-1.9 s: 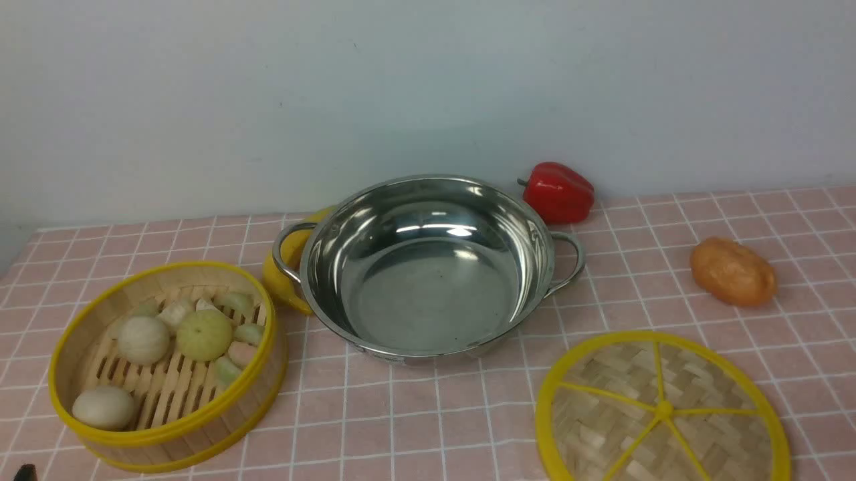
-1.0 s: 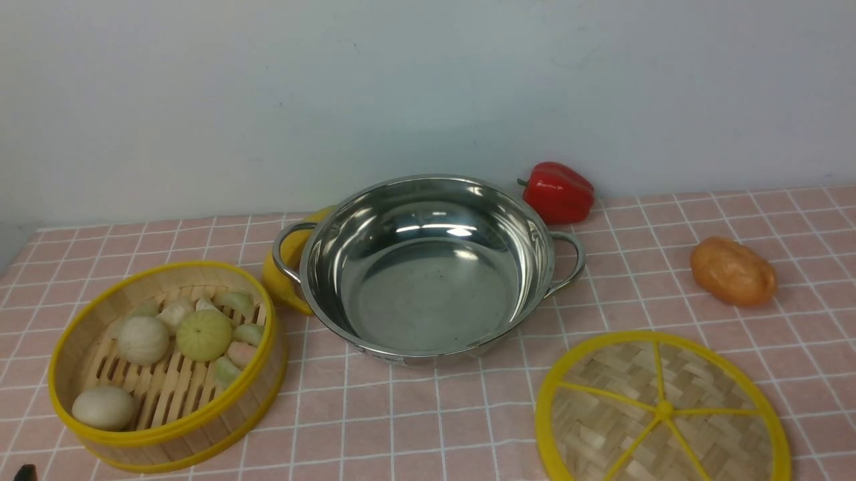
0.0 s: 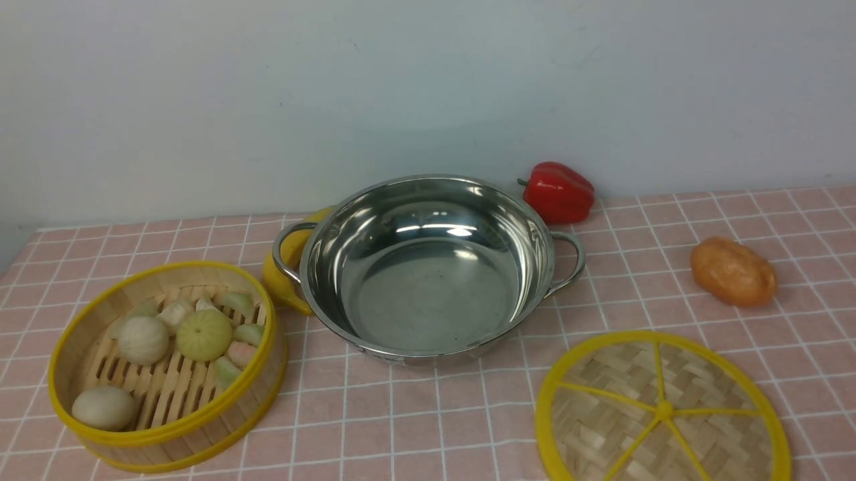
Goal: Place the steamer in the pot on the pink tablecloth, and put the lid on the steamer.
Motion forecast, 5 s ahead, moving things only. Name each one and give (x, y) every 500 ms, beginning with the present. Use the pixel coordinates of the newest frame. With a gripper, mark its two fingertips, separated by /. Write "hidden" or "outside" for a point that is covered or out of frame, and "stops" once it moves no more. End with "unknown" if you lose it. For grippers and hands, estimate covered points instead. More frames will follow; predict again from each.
bamboo steamer with buns and dumplings: (169, 366) (169, 366) (169, 366) (169, 366) (169, 366) (169, 366) (142, 362) (144, 226) (415, 227) (419, 241) (423, 255)
robot's left gripper: outside outside outside outside (6, 347)/(39, 341) (38, 370)/(68, 364) (40, 372)/(46, 371) (29, 245)/(35, 244) (316, 199)/(321, 200) (338, 238)/(342, 239) (336, 246)/(354, 248)
robot's right gripper: outside outside outside (823, 327)/(855, 329) (803, 321)/(832, 322) (800, 320)/(829, 320) (798, 324)/(826, 324) stops

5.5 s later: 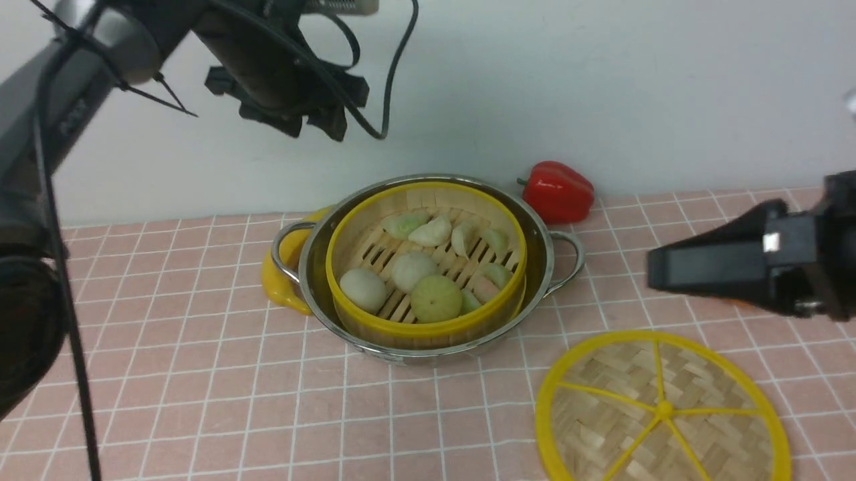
woven bamboo lid with yellow rim: (662, 421) (662, 421) (662, 421) (609, 355) (557, 288) (504, 222) (459, 240) (435, 250) (428, 249) (424, 244) (405, 237)
robot's left gripper: (303, 136)/(343, 140) (136, 22)/(136, 22) (96, 293)/(96, 293) (73, 358)/(74, 359) (83, 369)/(83, 369) (85, 376)/(86, 376) (86, 378)/(86, 378) (84, 379)/(84, 379) (84, 380)/(84, 380) (92, 389)/(92, 389) (93, 390)/(93, 390)
robot's right gripper: (671, 266)/(690, 272) (672, 364)/(702, 358) (666, 393)/(694, 384) (655, 408)/(681, 398) (684, 366)/(701, 359) (509, 189)/(524, 185) (429, 201)/(443, 196) (431, 222)/(444, 216) (422, 220)/(435, 214) (418, 212)/(430, 205) (403, 205)/(416, 199)

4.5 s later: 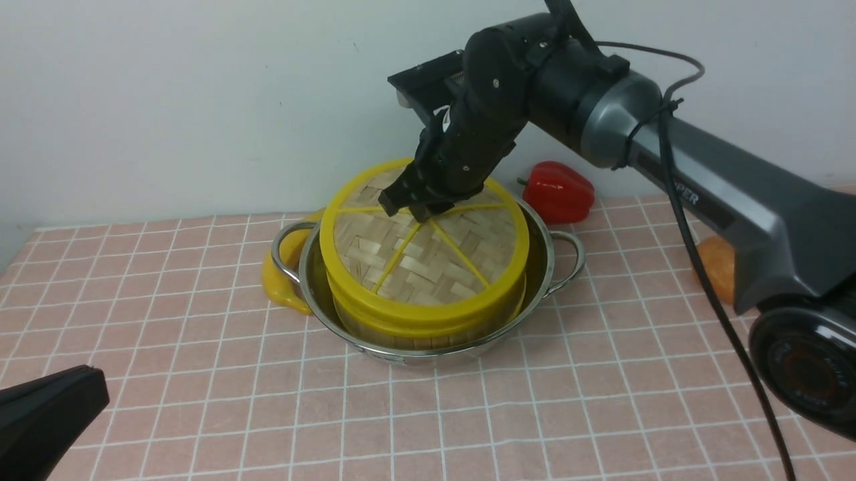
woven bamboo lid with yellow rim: (424, 244) (405, 237) (415, 253) (425, 257) stops
robot's left gripper: (92, 389)/(92, 389) (93, 390)/(93, 390) (93, 390)/(93, 390) (93, 390)/(93, 390) (92, 389)/(94, 390) (17, 271)/(23, 272) (18, 264)/(31, 267) (20, 268)/(38, 273) (19, 268)/(41, 273) stops
robot's right gripper: (418, 212)/(430, 205) (403, 205)/(416, 199) (405, 219)/(417, 213) (419, 224)/(431, 218) (417, 218)/(437, 209) outside (845, 129)/(847, 129) (810, 264)/(811, 263) outside outside outside

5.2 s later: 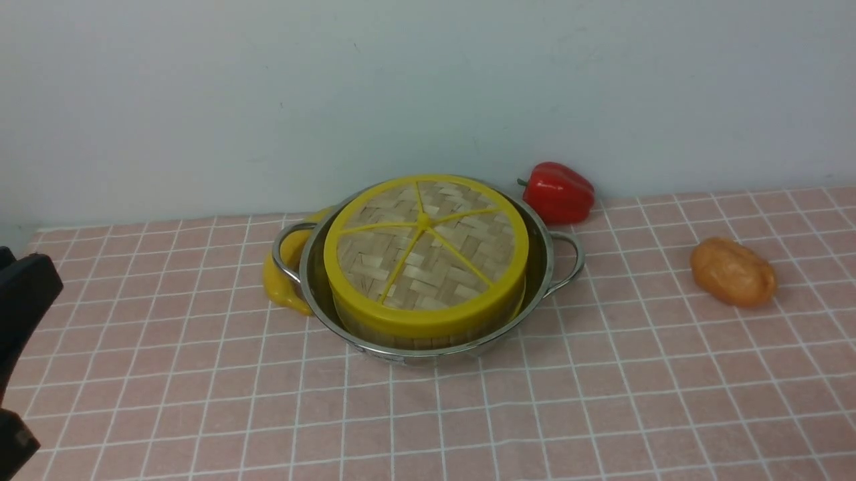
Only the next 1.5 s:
robot's left gripper: (14, 267)/(47, 275) outside/(23, 475) outside outside

